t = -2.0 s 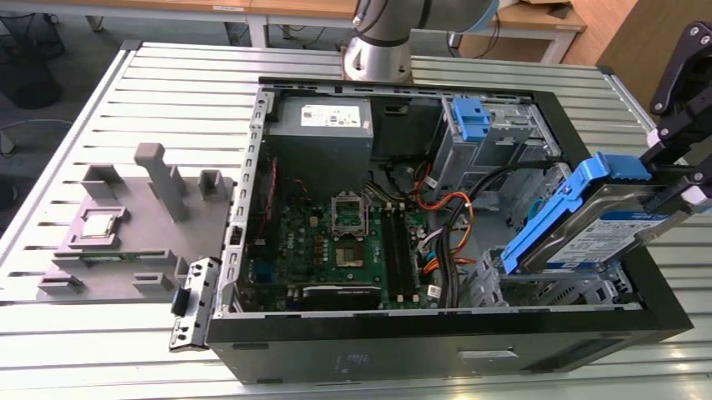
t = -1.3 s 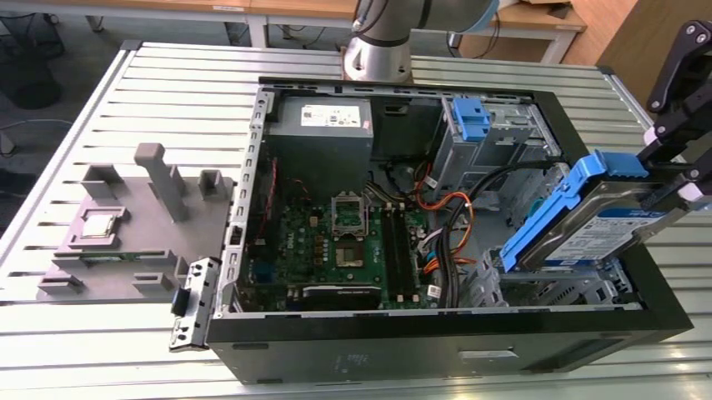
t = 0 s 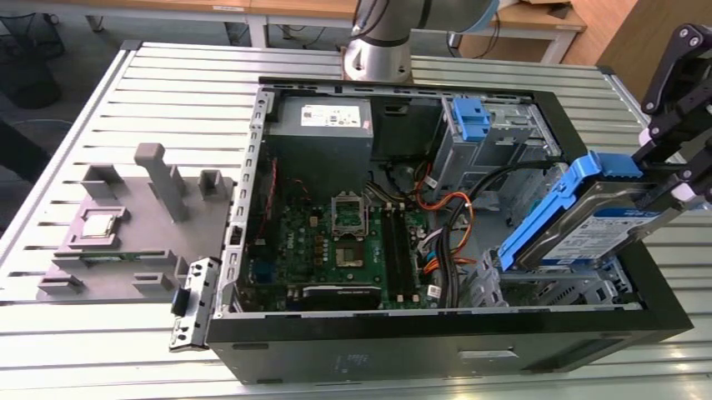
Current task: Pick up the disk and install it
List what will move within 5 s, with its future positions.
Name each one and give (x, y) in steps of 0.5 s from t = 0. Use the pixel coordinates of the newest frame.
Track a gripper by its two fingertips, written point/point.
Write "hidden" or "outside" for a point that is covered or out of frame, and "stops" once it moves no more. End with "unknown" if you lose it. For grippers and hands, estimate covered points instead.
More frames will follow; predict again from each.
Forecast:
hard disk in blue caddy: (591, 213) (589, 213) (587, 213) (585, 213) (584, 213) (583, 212) (582, 212) (581, 213) (580, 214) (577, 218) (573, 222)
gripper: (633, 170)/(650, 197) (631, 170)/(648, 197) (629, 170)/(646, 196) (627, 168)/(643, 195) (625, 169)/(641, 196) (624, 169)/(641, 196) (623, 170)/(639, 196) (622, 171)/(638, 197) (622, 172)/(638, 198) (618, 177)/(633, 203) (611, 184)/(626, 210)

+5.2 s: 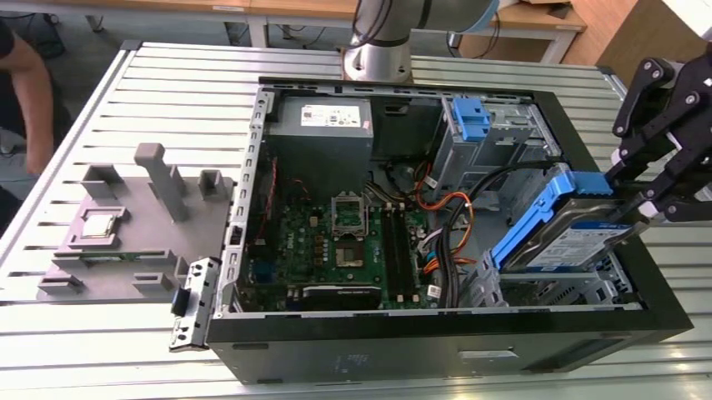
hard disk in blue caddy: (572, 223) (567, 227) (562, 232) (558, 235) (554, 239) (549, 245) (539, 259) (529, 274) stops
gripper: (609, 187)/(623, 212) (603, 193)/(617, 219) (597, 200)/(611, 225) (592, 206)/(605, 231) (587, 212)/(599, 237) (582, 218)/(594, 242) (581, 219)/(593, 243) (580, 215)/(595, 246) (579, 216)/(594, 246) (575, 217)/(589, 248) (566, 220)/(580, 251)

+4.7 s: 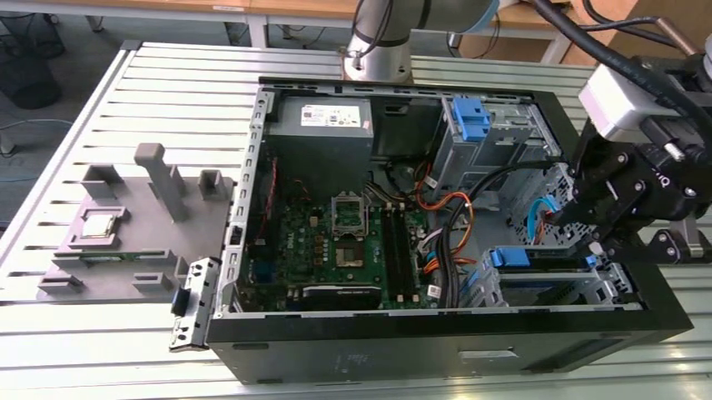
gripper: (571, 218)/(586, 249) (564, 221)/(578, 251) (562, 220)/(575, 251) (559, 218)/(573, 248) (557, 215)/(571, 244) (557, 214)/(570, 244) (556, 213)/(570, 242) (554, 209)/(567, 238) (551, 204)/(564, 232) (549, 199)/(561, 226) (548, 196)/(560, 224)

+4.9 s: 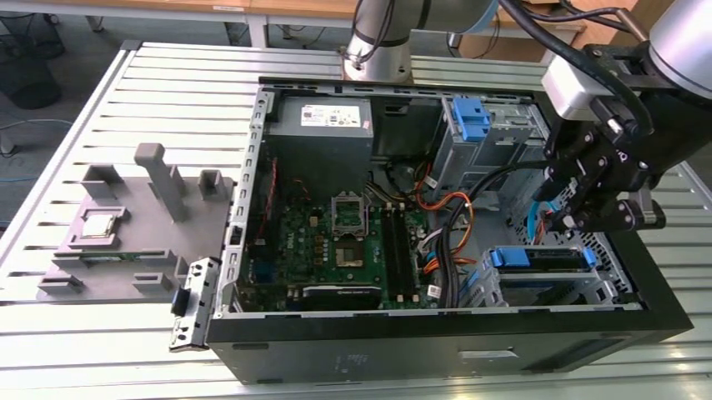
gripper: (547, 197)/(560, 224) (551, 196)/(564, 223) (559, 196)/(572, 223) (567, 195)/(580, 222) (568, 196)/(581, 223) (570, 199)/(583, 227) (569, 202)/(583, 229) stops

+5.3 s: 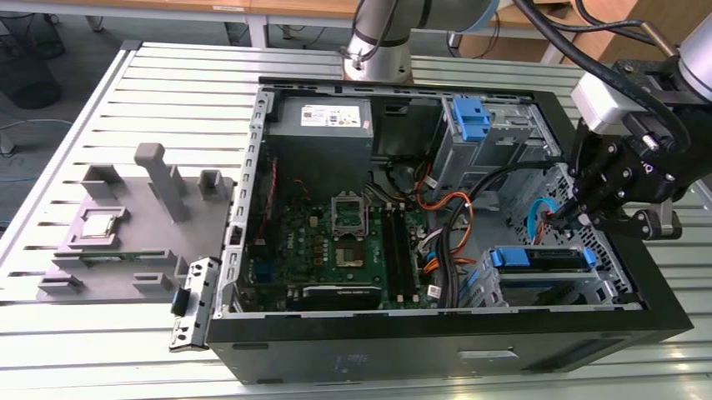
gripper: (572, 215)/(575, 221) (572, 215)/(575, 221) (572, 216)/(574, 221) (570, 221)/(573, 226) (571, 227)/(574, 232) (568, 230)/(570, 236) stops

